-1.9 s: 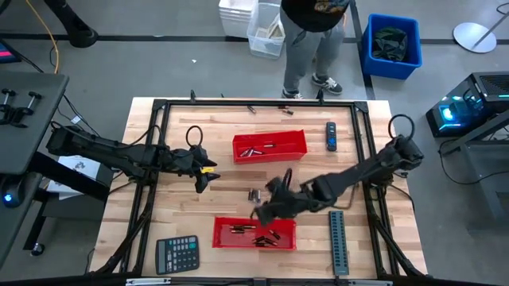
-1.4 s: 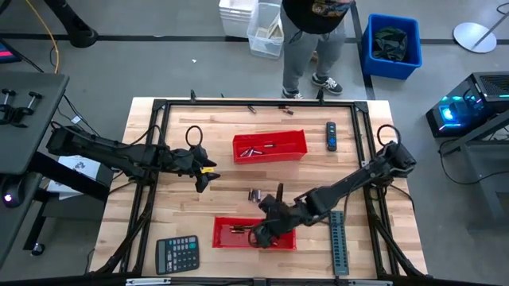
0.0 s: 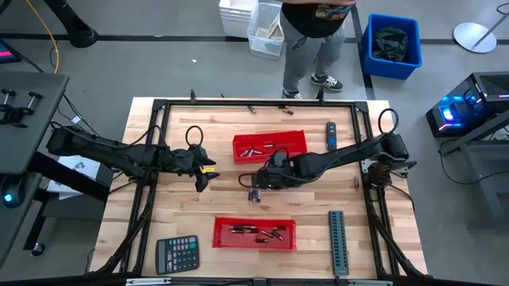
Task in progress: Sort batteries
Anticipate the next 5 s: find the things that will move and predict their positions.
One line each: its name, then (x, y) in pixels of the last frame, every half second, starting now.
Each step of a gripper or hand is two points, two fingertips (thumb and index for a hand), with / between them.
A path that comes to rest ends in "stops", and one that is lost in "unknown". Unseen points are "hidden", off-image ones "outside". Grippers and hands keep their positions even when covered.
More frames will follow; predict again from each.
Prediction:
black and copper battery: (251, 195) hidden hidden hidden hidden hidden hidden hidden hidden (224, 233) (224, 233)
silver-grey battery: (259, 195) (259, 195) (259, 195) (259, 195) hidden (275, 199) (287, 199) (297, 199) (306, 199) (315, 199) (323, 199)
robot's left gripper: (216, 164)/(220, 175) (218, 163)/(222, 173) (239, 186)/(241, 197) (245, 191)/(252, 198) (244, 193)/(251, 198) (235, 193)/(236, 194) (223, 178)/(223, 179) (220, 228)/(219, 229) (231, 236)/(230, 241) (238, 195)/(241, 205) (250, 192)/(258, 198)
robot's right gripper: (261, 183)/(271, 183) (252, 194)/(261, 195) (281, 183)/(292, 181) (299, 176)/(310, 176) (299, 177)/(310, 175) (300, 176)/(311, 173) (305, 174)/(317, 170) (308, 174)/(318, 169) (309, 177)/(319, 171) (302, 180)/(312, 174) (308, 174)/(319, 171)

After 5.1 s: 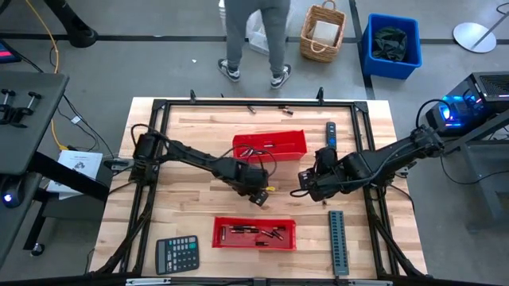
silver-grey battery: (324, 199) (330, 199) (334, 199) (337, 199) stops
robot's left gripper: (249, 192)/(257, 198) (242, 194)/(246, 198) (237, 186)/(237, 187) (221, 222)/(220, 223) (230, 236)/(227, 246) (224, 138)/(229, 147) (221, 100)/(227, 104) (228, 92)/(233, 96) (228, 90)/(234, 93) (227, 88)/(234, 91) (225, 86)/(232, 89)
robot's right gripper: (308, 174)/(319, 171) (309, 172)/(320, 169) (312, 169)/(323, 166) (308, 172)/(318, 167) (308, 174)/(318, 168) (301, 147)/(312, 144) (291, 104)/(300, 105) (290, 105)/(296, 101) (290, 117)/(294, 112) (288, 117)/(291, 113) (292, 112)/(292, 111)

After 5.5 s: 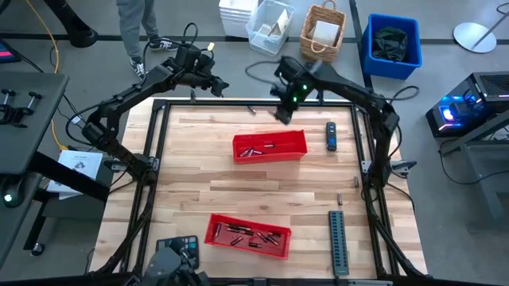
hand on the left: outside outside outside outside outside outside outside (226, 279)/(231, 266) (224, 275)/(219, 264) outside outside
robot's left gripper: (222, 81)/(228, 85) (225, 80)/(231, 84) (233, 90)/(238, 95) (237, 86)/(241, 91) (230, 75)/(236, 77) (242, 97)/(248, 99) (248, 101)/(255, 105) (253, 85)/(256, 90) (255, 84)/(255, 84) (240, 96)/(240, 96) (205, 154)/(205, 154)
robot's right gripper: (277, 118)/(278, 117) (282, 200)/(282, 198) (269, 245)/(269, 243) (265, 241)/(268, 229) (277, 123)/(287, 113) (286, 77)/(296, 75) (288, 75)/(297, 73) (288, 75)/(297, 73) (291, 67)/(300, 65) (279, 88)/(280, 88) (272, 91)/(272, 90)

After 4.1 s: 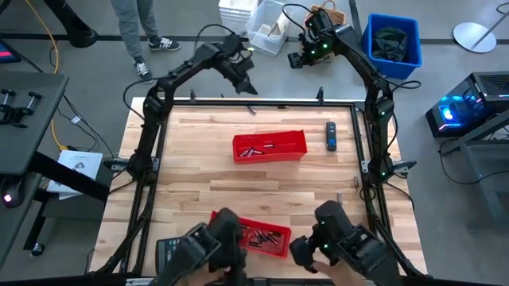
red tray of black and copper batteries: (248, 234) (248, 234) (248, 234) (249, 233) (249, 232) (251, 230) (254, 226) (257, 224) (261, 223) stops
black and copper battery: (274, 234) (274, 234) (274, 234) (275, 234) (276, 234) (277, 233) (281, 230) (283, 228) (288, 227) stops
black and copper battery: hidden hidden (218, 228) (219, 226) (220, 223) (222, 220) (226, 217) (228, 214) (234, 215) stops
black and copper battery: hidden hidden (234, 237) hidden hidden hidden hidden (243, 224) (247, 224) stops
black and copper battery: (258, 236) (258, 236) (258, 236) (258, 235) (259, 235) (260, 234) (265, 230) (268, 227) (272, 227) stops
black and copper battery: (251, 110) (251, 110) (251, 110) hidden hidden hidden hidden (251, 110) hidden hidden (217, 121)
hand on the left: (224, 274)/(216, 263) outside outside outside outside outside outside (215, 270)/(206, 261) outside outside outside
robot's left gripper: (256, 93)/(256, 93) (231, 104)/(231, 104) (205, 151)/(205, 151) (245, 112)/(245, 112) (256, 105)/(256, 105) (254, 100)/(254, 100) (265, 94)/(265, 94) (244, 100)/(244, 100) (254, 104)/(254, 104) (256, 104)/(256, 104) (254, 114)/(254, 114)
robot's right gripper: (290, 68)/(299, 66) (280, 92)/(280, 92) (272, 92)/(273, 92) (273, 93)/(273, 93) (274, 90)/(274, 90) (273, 87)/(273, 87) (272, 87)/(272, 87) stops

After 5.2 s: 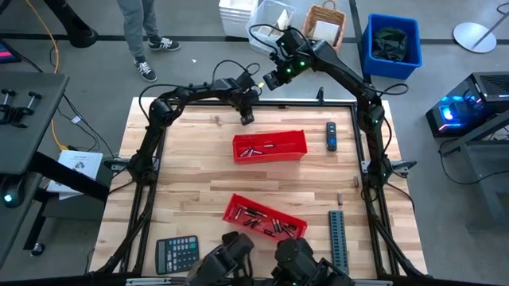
black and copper battery: (217, 121) (185, 133) hidden hidden hidden hidden hidden hidden hidden hidden hidden
hand on the right: outside outside outside (288, 279)/(301, 273) (288, 278)/(301, 272) (287, 278)/(301, 272) (287, 279)/(301, 272) (288, 277)/(302, 271) (289, 275)/(303, 269) (288, 273)/(303, 267) (301, 272)/(317, 265)
robot's left gripper: (250, 114)/(250, 114) (226, 110)/(226, 110) (188, 137)/(188, 137) (177, 138)/(181, 138) (163, 142)/(172, 143) (167, 133)/(176, 133) (166, 140)/(174, 140) (167, 147)/(175, 148) (176, 150)/(177, 150) (197, 132)/(198, 132) (233, 116)/(234, 117)
robot's right gripper: (269, 85)/(269, 85) (268, 83)/(268, 83) (262, 73)/(262, 73) (262, 71)/(262, 71) (263, 70)/(263, 70) (263, 70)/(263, 70) (262, 70)/(262, 70) (264, 72)/(264, 72) (265, 72)/(265, 72) (262, 64)/(262, 64) (266, 46)/(266, 46)

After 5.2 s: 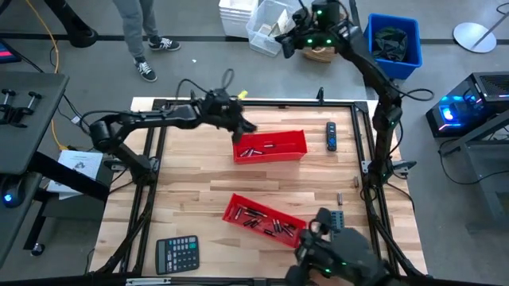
red tray of black and copper batteries: (265, 222) (265, 222) (265, 222) (265, 222) (265, 222) (265, 222) (265, 222) (262, 221) (258, 221) (254, 220) (251, 220)
black and copper battery: (250, 222) (250, 222) hidden (250, 222) (250, 222) (250, 222) (250, 222) (247, 221) (244, 219) (240, 218) (238, 218)
black and copper battery: (275, 226) (275, 226) (275, 226) (275, 226) (275, 226) (275, 226) (275, 226) (272, 226) (268, 227) (265, 227) (262, 227)
black and copper battery: hidden hidden (261, 218) (265, 223) (266, 225) (266, 225) (266, 225) (263, 225) (259, 225) (256, 225) (254, 226)
hand on the right: (311, 273)/(327, 265) (328, 273)/(343, 265) (328, 273)/(343, 265) (328, 263)/(344, 254) (309, 260)/(325, 250) (306, 268)/(321, 257) (311, 277)/(325, 264) (312, 277)/(324, 257) (305, 273)/(315, 249) (297, 269)/(304, 245) (293, 266)/(297, 243)
robot's left gripper: (254, 127)/(254, 128) (270, 177)/(270, 178) (259, 212)/(259, 214) (254, 177)/(257, 185) (232, 100)/(238, 106) (223, 91)/(229, 96) (227, 99)/(233, 104) (227, 96)/(233, 102) (225, 93)/(232, 99) stops
robot's right gripper: (275, 40)/(275, 40) (289, 47)/(289, 47) (289, 47)/(289, 47) (291, 45)/(291, 45) (290, 84)/(290, 84) (287, 104)/(292, 100) (296, 111)/(301, 106) (294, 113)/(297, 108) (286, 114)/(287, 108) (277, 112)/(278, 105) (275, 113)/(275, 107)

